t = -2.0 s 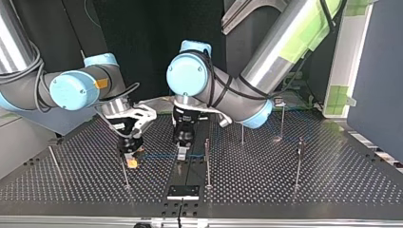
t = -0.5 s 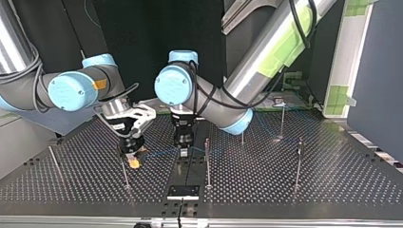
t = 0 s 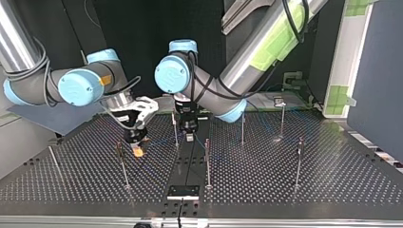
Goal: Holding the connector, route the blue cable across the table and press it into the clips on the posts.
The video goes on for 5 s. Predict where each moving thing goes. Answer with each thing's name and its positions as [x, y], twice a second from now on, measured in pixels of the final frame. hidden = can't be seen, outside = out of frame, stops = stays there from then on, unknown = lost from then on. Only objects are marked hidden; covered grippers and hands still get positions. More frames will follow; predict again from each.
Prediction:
blue cable with connector: [234, 130] [233, 128] [233, 126] [233, 125] [233, 125] [233, 126] [231, 127] [230, 127] [229, 127] [227, 127] [225, 127]
robot's left gripper: [190, 139] [188, 126] [191, 109] [185, 112] [187, 112] [188, 119] [193, 130] [190, 128] [190, 127] [181, 113] [162, 106]
robot's right gripper: [143, 146] [146, 130] [148, 117] [149, 111] [148, 112] [147, 114] [139, 120] [138, 124] [135, 124] [131, 125] [125, 125]

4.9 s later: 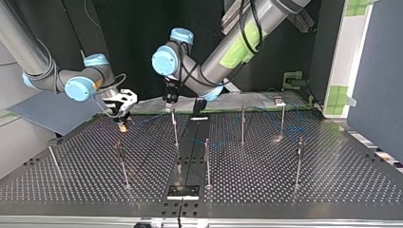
blue cable with connector: [225, 127] [222, 127] [222, 127] [222, 128] [222, 128] [222, 128] [222, 128] [221, 128] [220, 129] [217, 130] [212, 131]
robot's left gripper: [168, 107] [155, 104] [153, 114] [156, 118] [157, 122] [157, 123] [156, 123] [151, 128] [150, 127] [150, 131] [144, 136]
robot's right gripper: [127, 125] [118, 128] [117, 127] [118, 128] [119, 128] [121, 128] [120, 129] [114, 135] [113, 135] [108, 141] [97, 147]

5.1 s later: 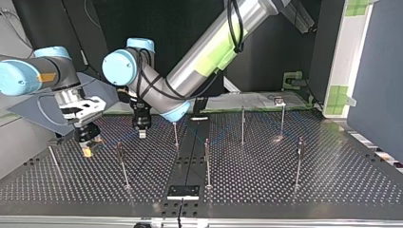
robot's left gripper: [143, 137] [141, 140] [141, 149] [152, 159] [147, 153] [146, 147] [135, 135] [133, 132] [143, 136] [152, 134] [155, 120]
robot's right gripper: [94, 148] [88, 151] [86, 152] [81, 155] [79, 155] [79, 155] [79, 155] [80, 154] [80, 154] [82, 154] [83, 153]

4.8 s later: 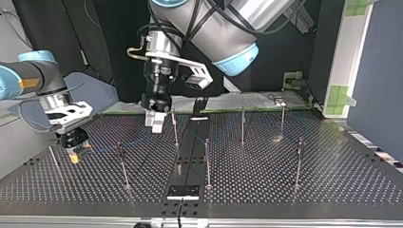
robot's left gripper: [154, 127] [158, 108] [166, 94] [178, 80] [195, 71] [217, 67] [241, 58] [244, 54] stops

